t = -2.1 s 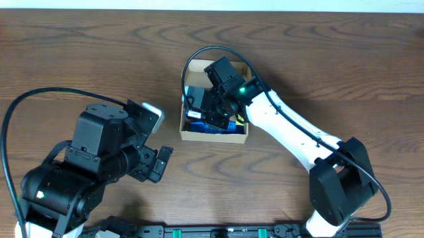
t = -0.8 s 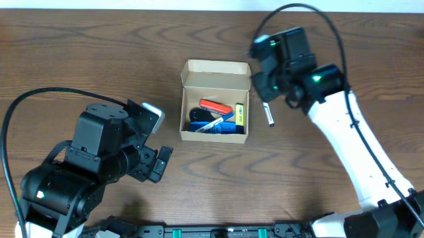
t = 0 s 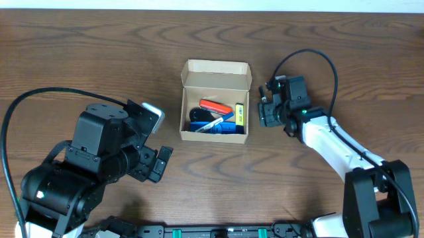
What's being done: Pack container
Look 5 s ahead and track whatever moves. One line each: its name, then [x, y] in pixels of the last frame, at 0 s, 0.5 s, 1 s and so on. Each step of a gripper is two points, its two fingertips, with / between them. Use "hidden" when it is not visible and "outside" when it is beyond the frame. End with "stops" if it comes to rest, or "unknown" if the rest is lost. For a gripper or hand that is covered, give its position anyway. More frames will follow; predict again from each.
white marker with blue cap: [215, 122] [215, 122] [215, 122] [215, 122] [215, 122] [215, 122] [215, 122] [215, 122] [214, 120] [214, 115] [214, 113]
white marker with black cap: [266, 106] [266, 106] [267, 106] [245, 104] [208, 102] [201, 113] [203, 118] [206, 120] hidden [211, 130] [211, 130]
left gripper: [171, 149]/[138, 135] [171, 149]/[138, 135] [171, 149]/[138, 135] [171, 149]/[138, 135] [171, 149]/[138, 135] [171, 149]/[138, 135] [171, 149]/[138, 135] [171, 149]/[138, 135] [171, 149]/[138, 135] [170, 148]/[137, 135] [173, 135]/[141, 123]
right gripper: [262, 116]/[275, 112] [264, 114]/[272, 111] [265, 112]/[271, 110] [248, 111]/[253, 108] [219, 110]/[222, 105] [213, 121]/[215, 116] [216, 124]/[217, 119] [218, 125]/[219, 120] [219, 120]/[222, 112] [249, 113]/[249, 101] [266, 117]/[266, 105]

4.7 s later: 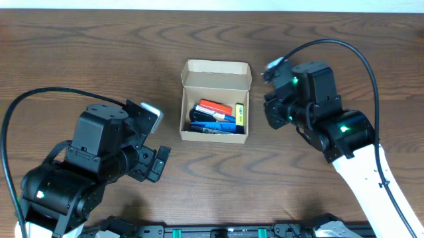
cardboard box with hinged lid: [215, 102] [215, 102] [215, 102] [215, 102] [215, 102] [215, 101] [216, 96] [216, 91] [214, 89] [214, 92] [216, 105]
left gripper: [169, 148]/[136, 135] [175, 127]/[144, 114] [182, 106]/[152, 94] [180, 99]/[160, 90] [178, 92]/[168, 86] [177, 85]/[175, 82] [178, 82]/[177, 79] [179, 78]/[178, 75] [176, 73]/[175, 67] [176, 64]/[178, 57] [178, 73]/[180, 68]
right gripper: [268, 112]/[266, 98] [266, 120]/[266, 109] [264, 127]/[265, 121] [259, 118]/[260, 113] [254, 109]/[255, 105] [250, 100]/[250, 97] [248, 89]/[249, 87] [250, 75]/[249, 68] [251, 69]/[249, 60] [251, 69]/[250, 58] [249, 69]/[249, 62]

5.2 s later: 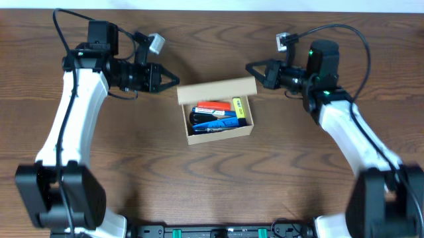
left gripper: [179, 83]/[179, 79] [182, 106]/[182, 102] [186, 125]/[183, 120] [190, 130]/[188, 125] [192, 133]/[193, 128] [183, 132]/[184, 127] [172, 127]/[173, 122] [180, 121]/[180, 116] [169, 121]/[169, 116] [167, 145]/[153, 140] [168, 175]/[137, 169]
right gripper: [246, 69]/[246, 65] [251, 94]/[251, 91] [247, 113]/[247, 109] [249, 112]/[249, 108] [253, 109]/[253, 106] [258, 116]/[258, 112] [262, 125]/[262, 119] [252, 128]/[252, 123] [257, 131]/[257, 125] [267, 149]/[280, 144] [277, 172]/[306, 166]

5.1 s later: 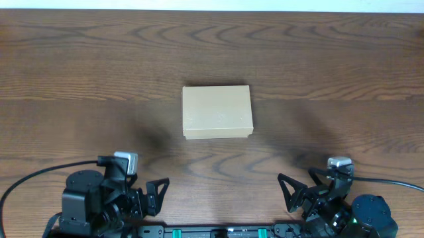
left gripper: [168, 179]/[135, 173] [165, 180]/[127, 177] [157, 156]/[117, 151] [154, 149]/[110, 146] stops
right gripper: [279, 175]/[310, 169] [278, 178]/[309, 174] [278, 183]/[310, 180] [278, 184]/[310, 180] [278, 184]/[310, 180] [279, 183]/[311, 180] [279, 175]/[312, 170] [273, 162]/[308, 154] [270, 163]/[305, 156] stops

